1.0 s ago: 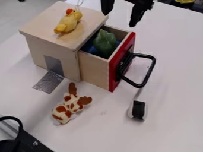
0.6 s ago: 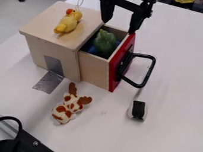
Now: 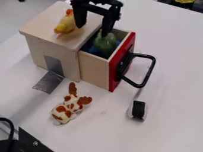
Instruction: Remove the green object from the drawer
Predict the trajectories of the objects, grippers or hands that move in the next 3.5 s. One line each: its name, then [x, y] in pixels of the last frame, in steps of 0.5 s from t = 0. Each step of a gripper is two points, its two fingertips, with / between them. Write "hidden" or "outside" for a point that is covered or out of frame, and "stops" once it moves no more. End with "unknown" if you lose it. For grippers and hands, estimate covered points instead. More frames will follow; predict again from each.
green toy bell pepper: [105, 44] [105, 44] [105, 44] [108, 45] [113, 30] [122, 4] [135, 19] [135, 35]
black robot gripper: [79, 28]/[104, 37] [83, 36]/[105, 43] [92, 39]/[104, 43] [103, 38]/[108, 40] [108, 37]/[112, 38] outside [133, 11]/[137, 12] [133, 28]/[137, 29]

